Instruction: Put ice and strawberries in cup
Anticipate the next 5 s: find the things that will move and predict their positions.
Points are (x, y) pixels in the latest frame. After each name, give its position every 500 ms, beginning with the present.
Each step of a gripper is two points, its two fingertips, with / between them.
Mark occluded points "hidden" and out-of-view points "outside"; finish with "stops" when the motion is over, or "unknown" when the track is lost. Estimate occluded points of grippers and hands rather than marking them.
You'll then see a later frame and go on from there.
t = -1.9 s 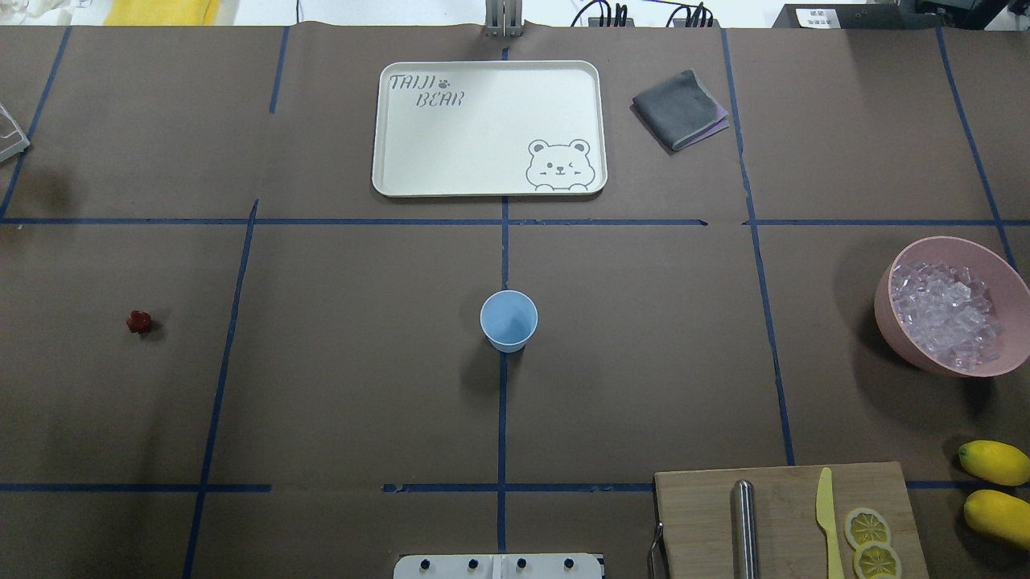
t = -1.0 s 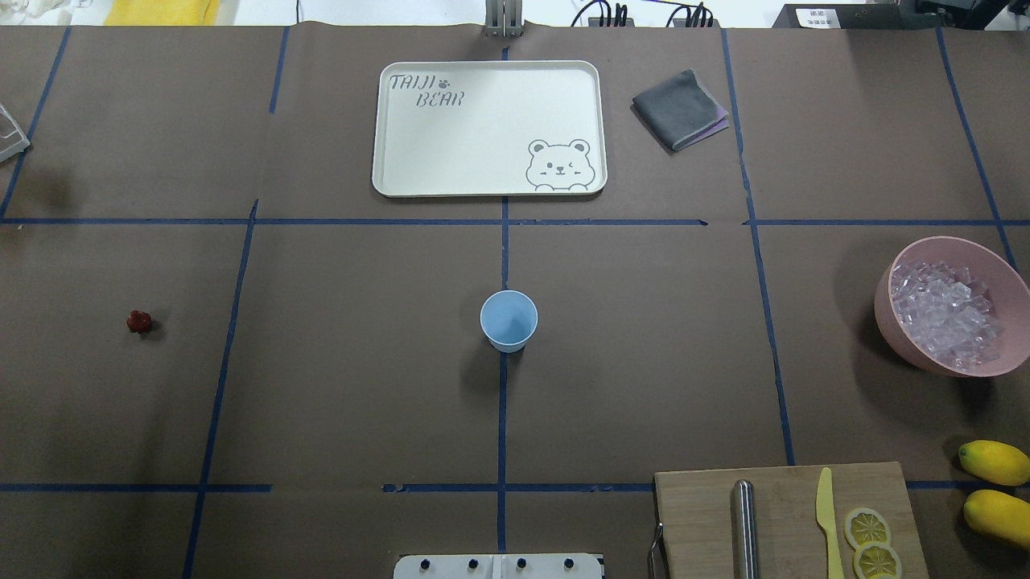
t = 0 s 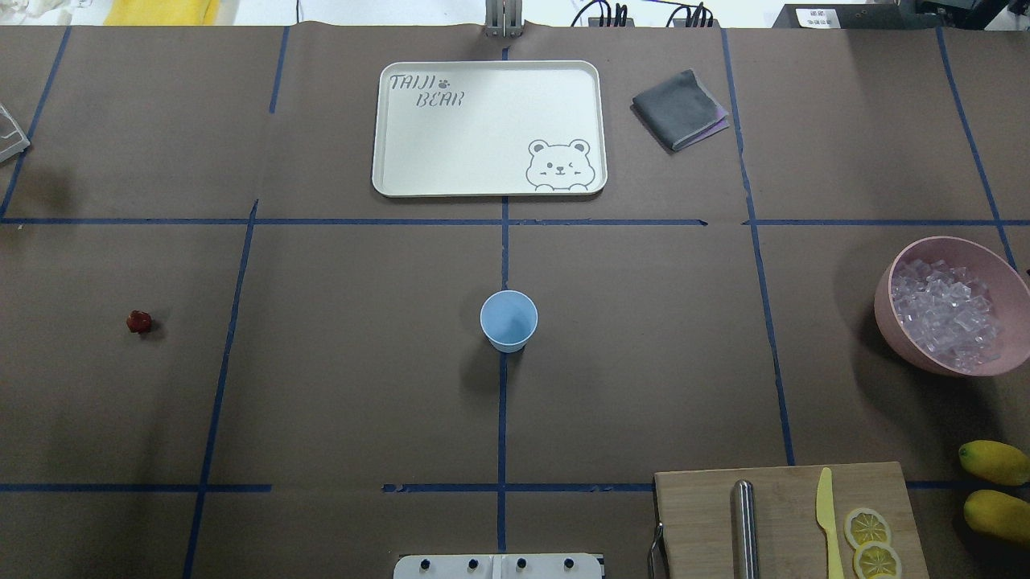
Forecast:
clear ice cube: (977, 335) (977, 335) (977, 335) (977, 335) (977, 335) (978, 333) (980, 331) hidden (945, 220) (847, 234) (709, 252)
robot's right gripper: outside (988, 296)/outside (970, 310)/(1017, 284) (958, 325)/(1003, 299) (953, 333)/(995, 309) (962, 327)/(976, 319) (991, 308)/(1003, 302) outside (989, 225)/(1005, 224) (838, 225)/(854, 225) (689, 250)/(705, 251)

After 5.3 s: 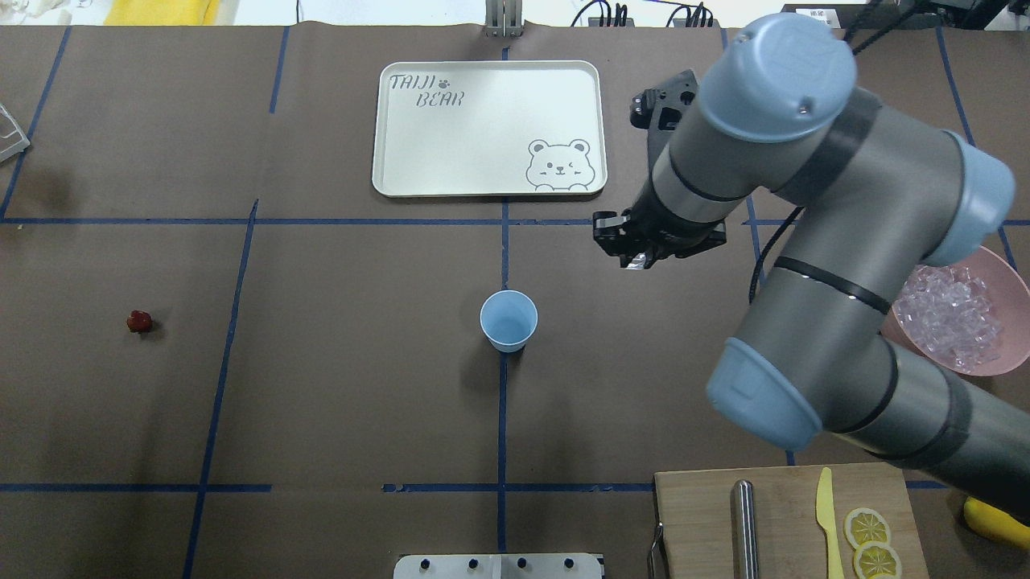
clear ice cube: (636, 262) (533, 288) (509, 308) (509, 320) (513, 333) stops
robot's right gripper: (626, 262)/(643, 262) (523, 285)/(540, 286) (501, 308)/(517, 309) (490, 310)/(527, 312) (475, 305)/(542, 309) (512, 273)/(580, 274) (628, 242)/(694, 230) (764, 228)/(821, 212) (926, 248)/(977, 221) (988, 282)/outside (971, 289)/(1026, 265)

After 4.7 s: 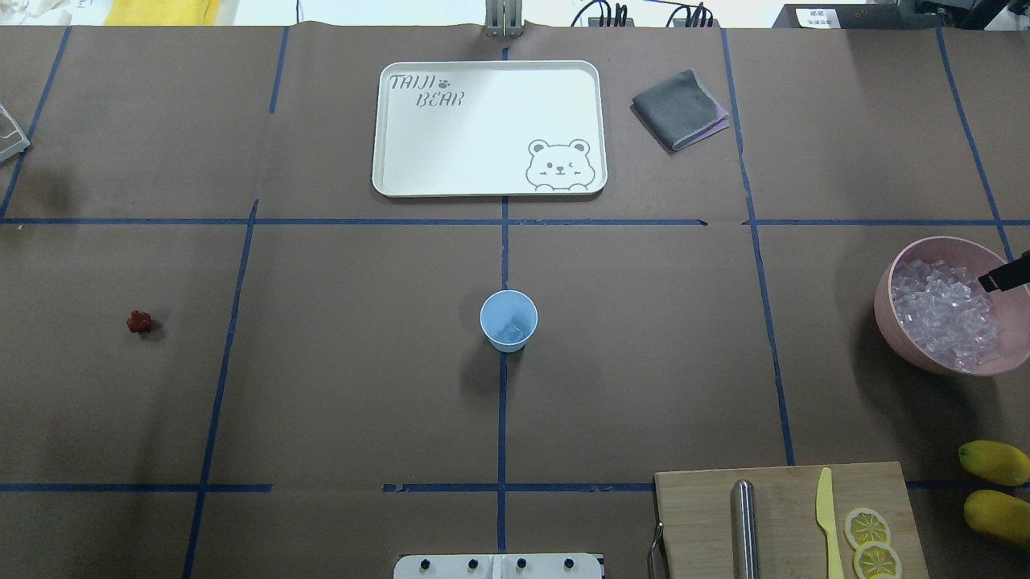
clear ice cube: (958, 302) (958, 302) (958, 302) (958, 302) (958, 302) (958, 302) (959, 297) (961, 292) (968, 284) (984, 264) (900, 254)
robot's right gripper: (984, 285)/outside (955, 290)/(1009, 269) (946, 291)/(995, 274) (943, 294)/(989, 279) (940, 297)/(980, 284) (940, 298)/(979, 285) (944, 298)/(973, 288) (948, 295)/(965, 289) (962, 274)/(979, 268) (985, 253)/(1006, 249) (924, 241)/(945, 235)

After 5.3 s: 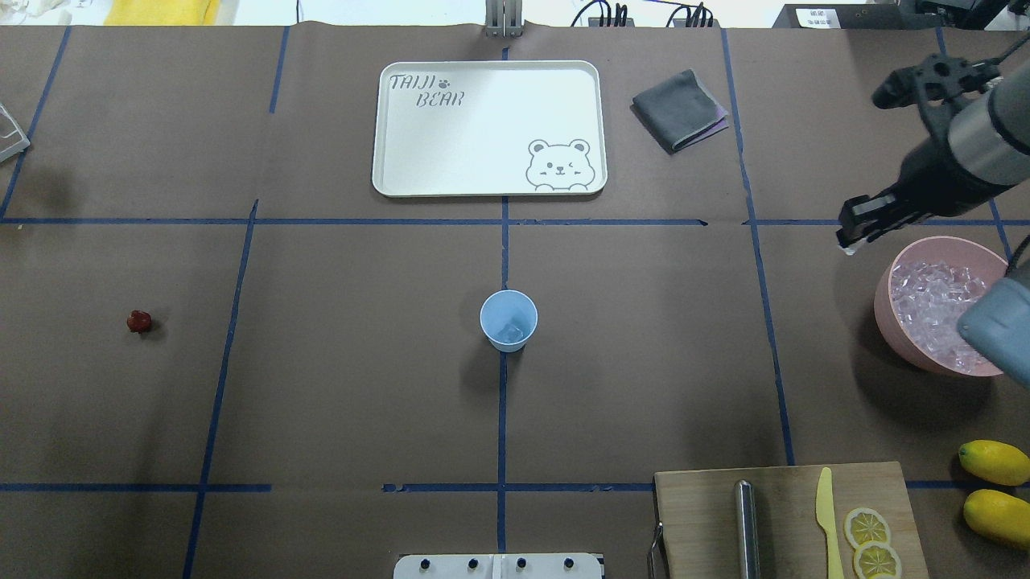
clear ice cube: (851, 248) (699, 268) (611, 281) (541, 297) (510, 322) (509, 328) (504, 331) stops
robot's right gripper: (840, 242)/(861, 237) (687, 264)/(709, 262) (594, 282)/(617, 281) (529, 292)/(551, 291) (505, 314)/(527, 313) (507, 321)/(528, 320) (496, 318)/(532, 316) (483, 308)/(545, 304) (521, 265)/(588, 261) (641, 229)/(708, 216) (784, 231)/(849, 208)

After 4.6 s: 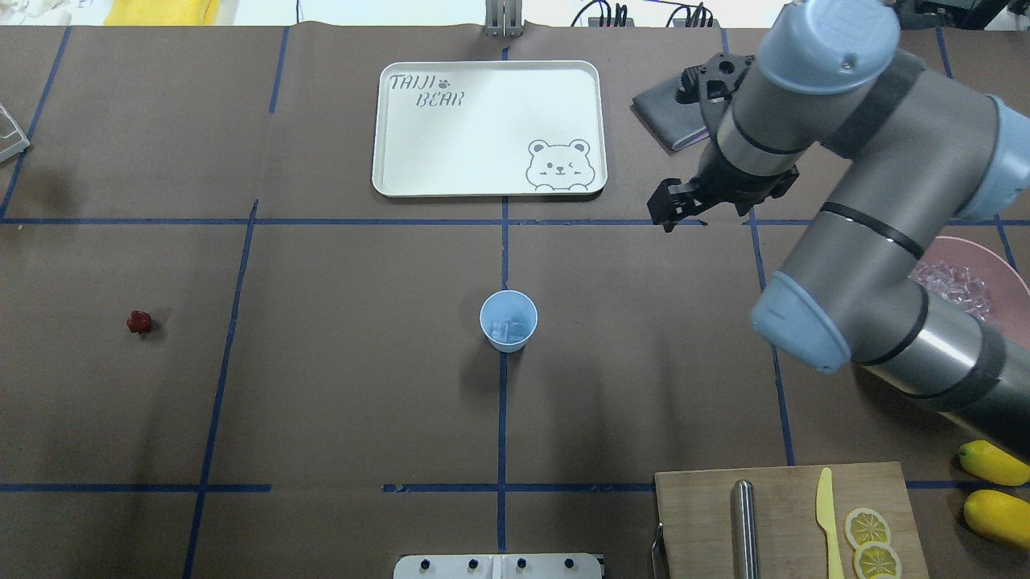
clear ice cube: hidden hidden hidden (929, 325) (929, 325) (929, 325) (929, 325) (929, 325) (929, 322) (930, 313) (932, 254)
robot's right gripper: (665, 227)/(732, 212) (811, 232)/(876, 207) (922, 252)/(983, 227) (920, 268)/(981, 250) (907, 287)/(966, 268) (914, 301)/(970, 283) (910, 315)/(963, 297) (909, 319)/(956, 303) (914, 318)/(943, 308) (918, 308)/(934, 302) (935, 247)/(954, 244)

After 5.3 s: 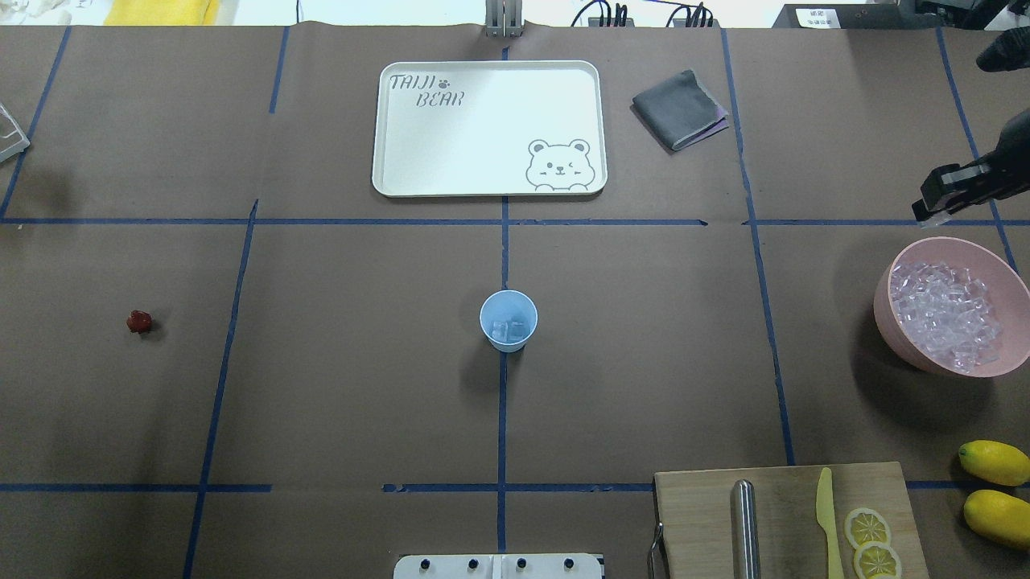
clear ice cube: (933, 220) (766, 232) (627, 243) (508, 255) (502, 301) (505, 318) (509, 330) stops
robot's right gripper: (914, 217)/(934, 213) (757, 224)/(777, 222) (597, 233)/(618, 234) (496, 251)/(516, 253) (491, 294)/(510, 295) (488, 300)/(528, 302) (497, 269)/(567, 269) (629, 183)/(701, 173) (829, 126)/(895, 105) outside outside

